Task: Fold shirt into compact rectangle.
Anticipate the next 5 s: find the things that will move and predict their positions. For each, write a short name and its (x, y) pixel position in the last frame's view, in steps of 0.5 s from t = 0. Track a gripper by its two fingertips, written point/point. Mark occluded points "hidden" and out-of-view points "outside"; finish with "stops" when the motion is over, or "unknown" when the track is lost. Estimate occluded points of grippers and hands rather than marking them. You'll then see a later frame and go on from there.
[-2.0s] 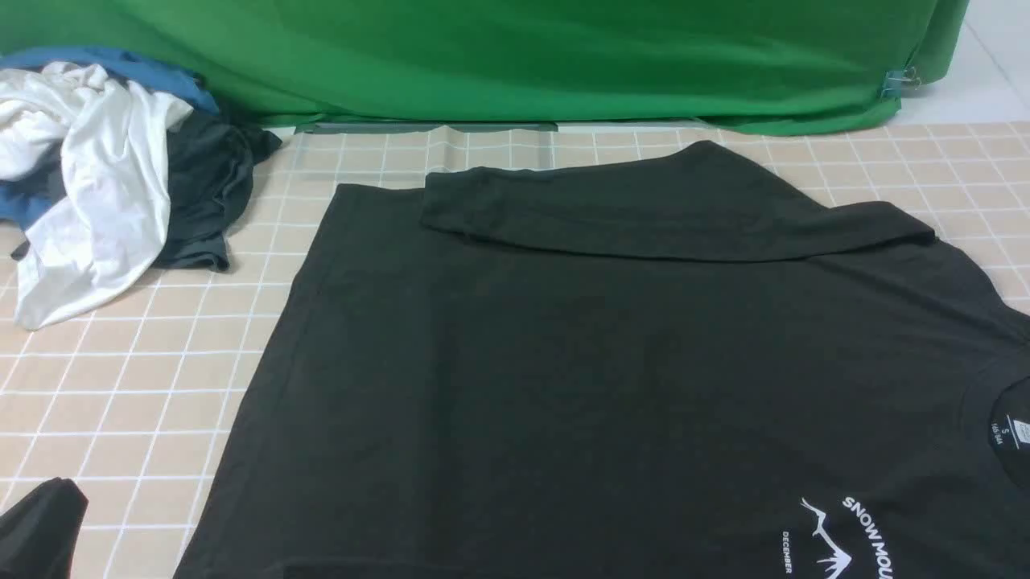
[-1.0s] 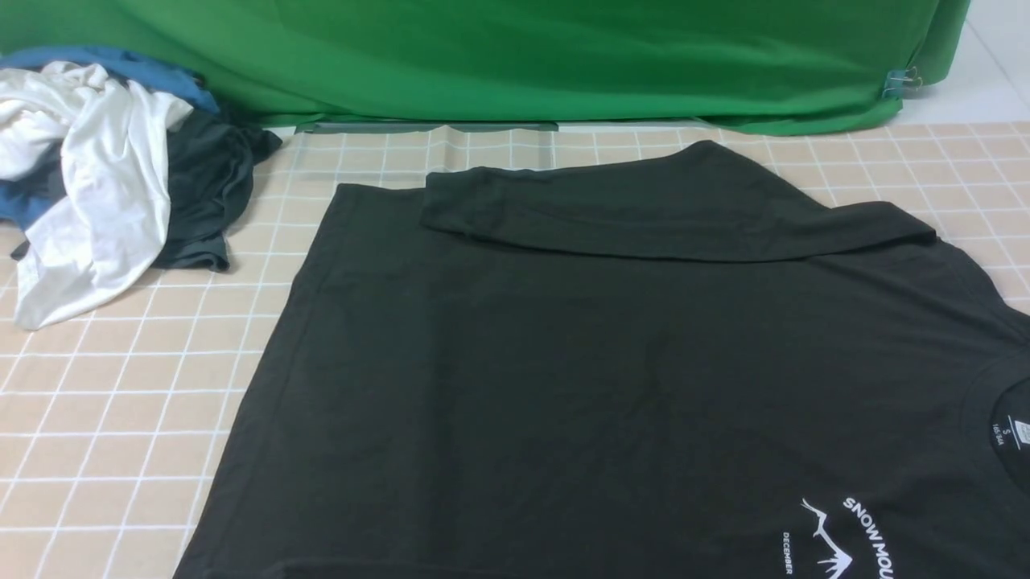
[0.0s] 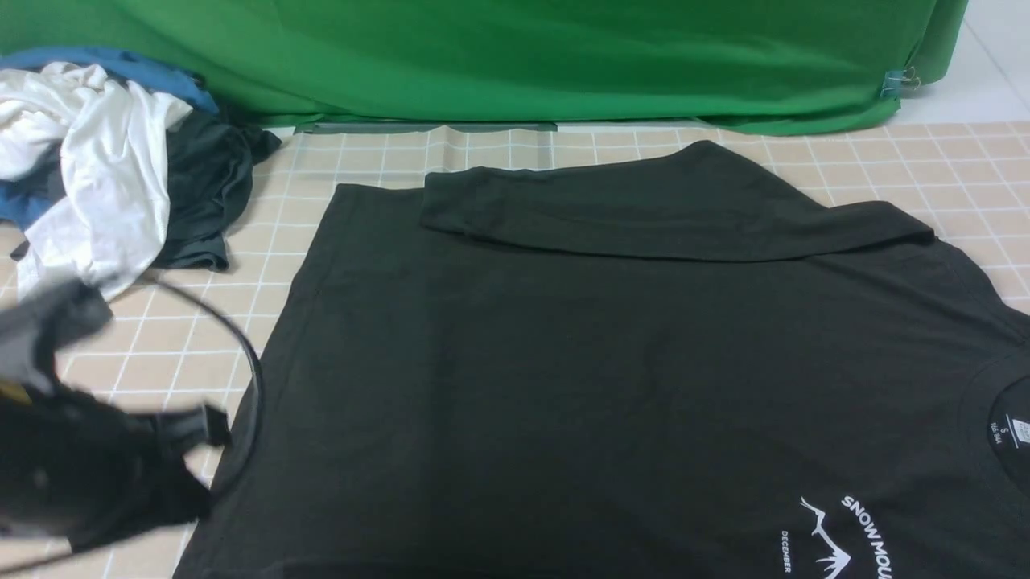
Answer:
robot's left gripper: (188, 487)/(190, 486) outside outside outside (182, 489)/(187, 489) (229, 273)/(233, 273) (253, 238)/(257, 238) (243, 227)/(281, 225) (387, 191)/(417, 189) (414, 215)/(460, 209) (423, 180)/(426, 180)
robot's right gripper: outside (958, 366)/(964, 365) (929, 352)/(935, 351) (928, 340)/(936, 338) (926, 339)/(938, 335) stops

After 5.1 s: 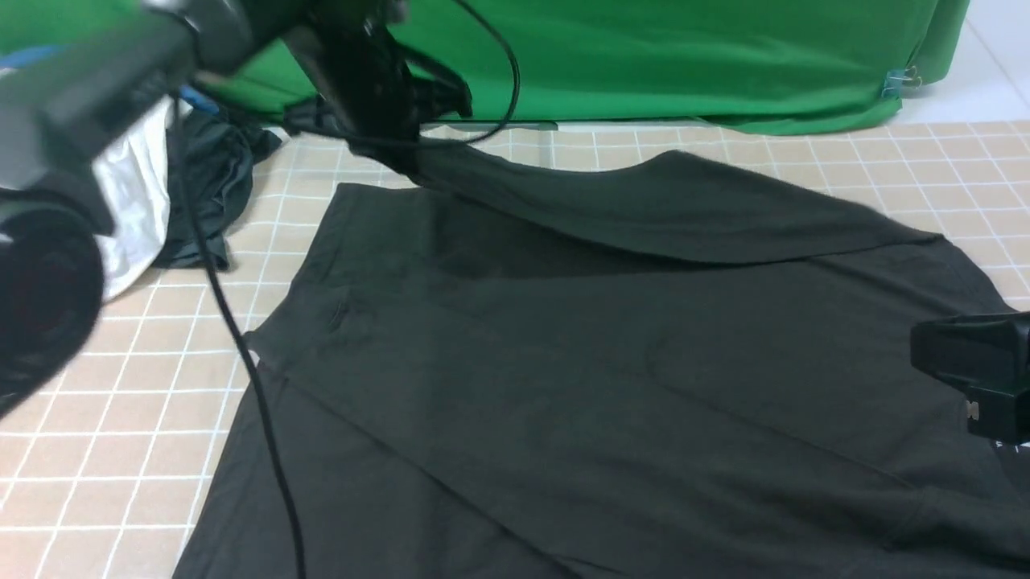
robot's left gripper: (407, 162)/(410, 162) (325, 245)/(329, 245) (286, 366)/(291, 365) (215, 358)/(276, 360) (341, 379)/(351, 379) (355, 395)/(356, 395) (355, 394)/(356, 394) (365, 378)/(366, 378) (291, 352)/(293, 351) outside outside
robot's right gripper: (920, 344)/(943, 338) (919, 364)/(945, 357) (919, 359)/(947, 351) (1016, 330)/outside (929, 343)/(992, 361) (901, 318)/(962, 337) (936, 290)/(942, 292) (982, 250)/(1006, 258) (1026, 274)/outside (988, 317)/(994, 317) (853, 327)/(858, 325)

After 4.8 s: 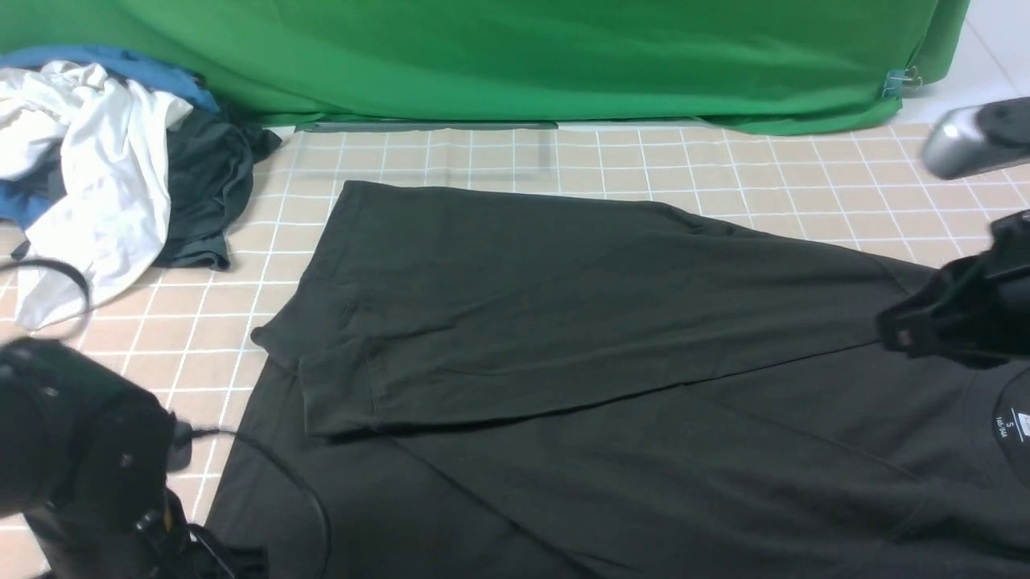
black long-sleeve shirt: (618, 409) (618, 409) (618, 409) (618, 409) (618, 409) (618, 409) (618, 409) (618, 409) (617, 405) (623, 383) (640, 335)
robot's left gripper: outside outside outside outside outside outside outside outside outside/(138, 577) (142, 441)/(146, 439) (263, 212)/(266, 210)
robot's right gripper: (891, 328)/(896, 326) (887, 347)/(892, 346) (910, 559)/(966, 524) outside/(934, 555) (851, 558)/(915, 523) (836, 527)/(897, 490) (847, 550)/(909, 511) outside/(913, 555) outside (983, 540)/(987, 535) (987, 364)/(992, 361)

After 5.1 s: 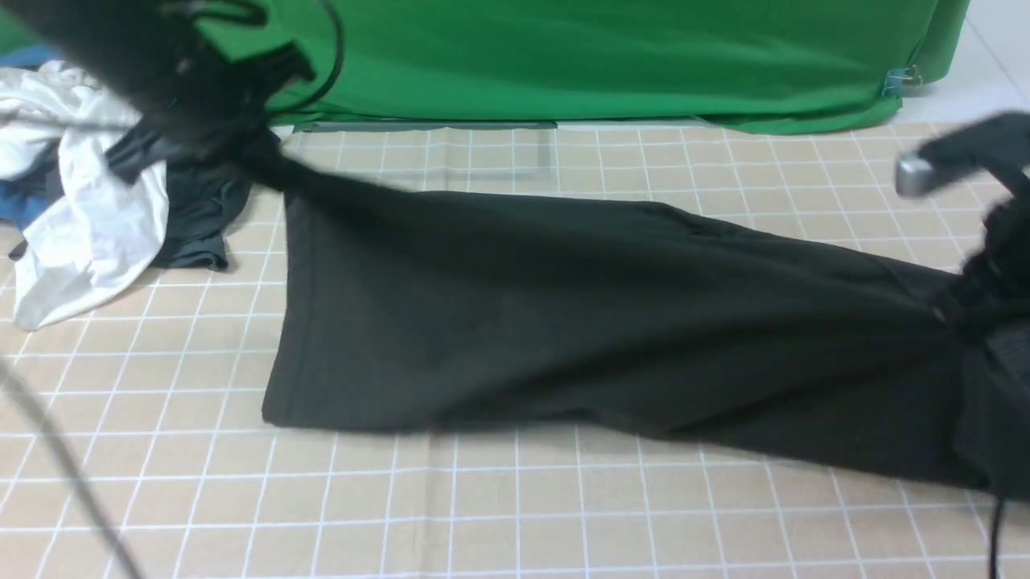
black long-sleeve shirt: (644, 325) (644, 280) (653, 298) (653, 298) (657, 298) (661, 299) (666, 298) (657, 301) (657, 301) (657, 301) (642, 305)
robot's left gripper: (285, 173)/(288, 171) (329, 127)/(332, 126) (325, 123)/(350, 111) (344, 203)/(345, 203) (368, 339)/(369, 339) (365, 341)/(367, 341) (365, 340)/(367, 340) (322, 271)/(324, 271) (276, 324)/(296, 322) (276, 356)/(343, 347) (259, 334)/(272, 334)
robot's right gripper: (965, 324)/(970, 322) (878, 222)/(882, 221) (852, 239)/(899, 224) outside (992, 288)/outside (995, 314)/(1003, 314) (1028, 270)/outside outside outside outside outside

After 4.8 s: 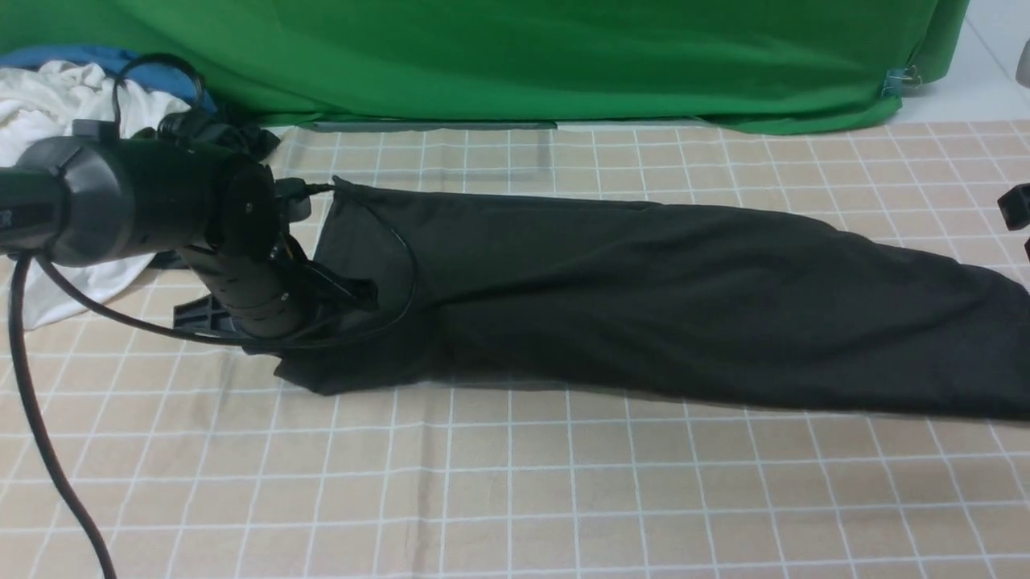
black long-sleeve shirt: (653, 301) (624, 310) (621, 312) (615, 345) (614, 365) (618, 363) (623, 362) (663, 350) (626, 340) (563, 348) (541, 353)
robot's left gripper: (302, 352)/(314, 350) (241, 331)/(254, 330) (249, 338)/(263, 337) (232, 389)/(246, 388) (195, 351)/(248, 349) (291, 345)/(294, 345) (236, 232)/(237, 232) (166, 212)/(168, 211) (178, 200)/(180, 200) stops
robot's right gripper: outside (1024, 343)/outside (1012, 417)/(1027, 418) outside outside (1006, 401)/outside outside outside (806, 136)/(820, 136) (489, 226)/(501, 225) (382, 297)/(396, 295)

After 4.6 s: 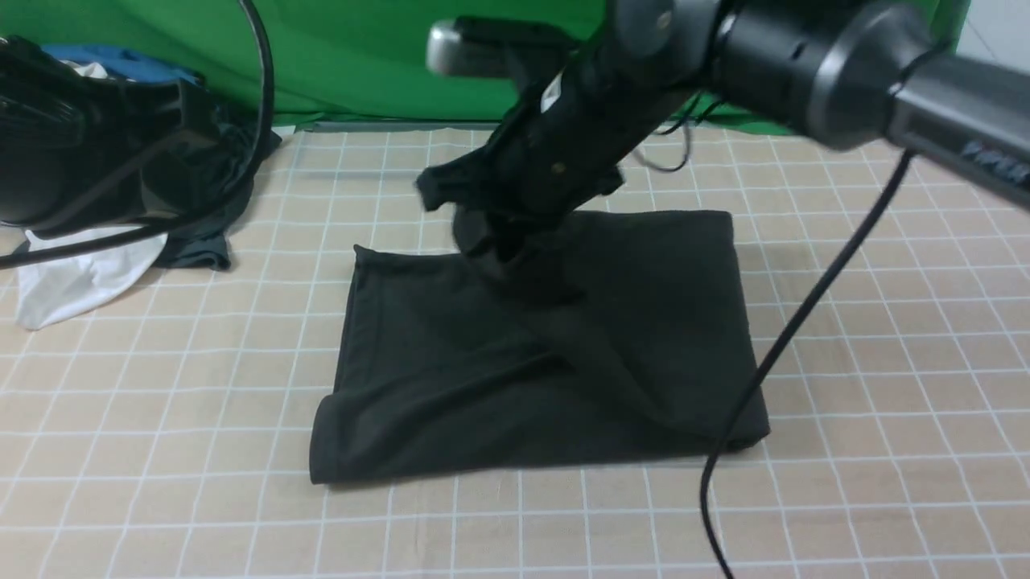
black long-sleeve shirt: (550, 351) (539, 353) (528, 356) (520, 361) stops
robot's left gripper: (180, 197)/(182, 197) (180, 197)/(183, 197) (180, 198)/(182, 198) (177, 218)/(179, 218) (178, 218)/(180, 218) (267, 247)/(269, 246) (431, 361)/(432, 361) (392, 398)/(394, 398) (377, 414)/(378, 414) (350, 309)/(352, 309) (280, 315)/(282, 315)
robot's right gripper: (461, 239)/(473, 238) (364, 304)/(381, 303) (346, 318)/(390, 305) (444, 394)/(448, 392) (434, 355)/(438, 352) (667, 339)/(671, 338) (665, 415)/(669, 413) (687, 383)/(691, 381) (702, 448)/(705, 446) (694, 189)/(699, 187) (656, 276)/(660, 275)

